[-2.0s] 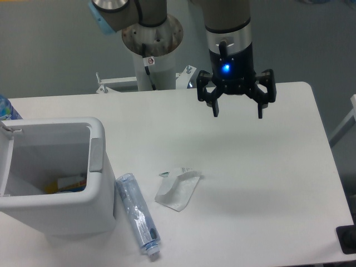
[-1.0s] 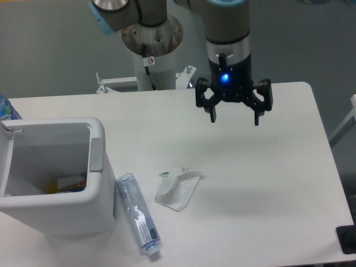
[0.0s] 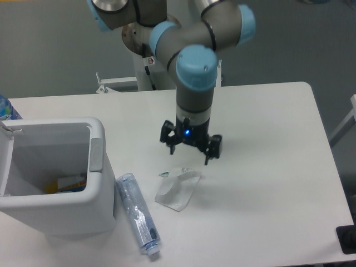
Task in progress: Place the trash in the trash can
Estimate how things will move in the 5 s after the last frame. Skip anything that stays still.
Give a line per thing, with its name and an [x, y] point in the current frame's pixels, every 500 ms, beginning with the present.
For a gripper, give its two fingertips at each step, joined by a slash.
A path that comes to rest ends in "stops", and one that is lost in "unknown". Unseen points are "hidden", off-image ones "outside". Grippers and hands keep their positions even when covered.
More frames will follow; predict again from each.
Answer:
white plastic wrapper: [178, 189] [178, 189] [178, 189] [178, 189] [177, 188] [182, 189] [198, 195] [218, 211] [229, 220] [187, 196] [118, 162]
gripper: [206, 162]/[174, 153] [187, 178]/[157, 168] [185, 184]/[156, 173] [185, 188]/[162, 182] [173, 187]/[170, 186] [173, 187]/[171, 186] [192, 196]/[189, 195] [214, 209]/[210, 209] [229, 211]/[225, 211] [183, 181]/[178, 181] [103, 143]/[98, 142]

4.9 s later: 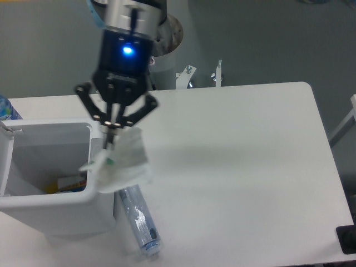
white plastic wrapper: [121, 161] [98, 171] [76, 181] [64, 185] [61, 185] stops
gripper: [110, 146]/[105, 145] [55, 149]/[50, 147] [47, 151]/[34, 146] [66, 151]/[27, 139] [151, 174]/[106, 171] [192, 210]/[152, 212] [210, 217]/[174, 224] [212, 223]/[177, 230] [200, 229]/[167, 236] [182, 238]/[150, 245] [175, 245]/[142, 252]

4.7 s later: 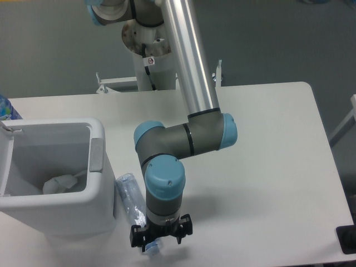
clear plastic bottle: [138, 214] [138, 214] [138, 214] [138, 214] [138, 214] [142, 213] [146, 213] [162, 211] [180, 215] [187, 213] [154, 183]
gripper: [176, 241]/[144, 248] [172, 247]/[140, 254] [171, 249]/[139, 256] [165, 252]/[144, 257] [165, 252]/[145, 256] [162, 252]/[148, 256] [161, 254]/[148, 257] [172, 255]/[160, 257] [211, 260]/[198, 263] [226, 256]/[209, 261] [185, 204]/[162, 207]

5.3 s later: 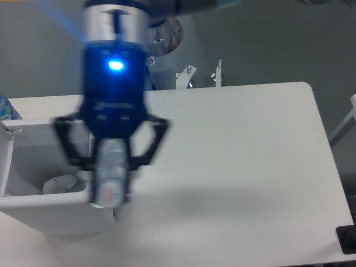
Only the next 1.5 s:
clear plastic bottle: [111, 167] [38, 164] [62, 166] [46, 169]
gripper: [120, 197]/[95, 198] [29, 195]/[6, 192] [51, 194]/outside [139, 193]/[82, 197]

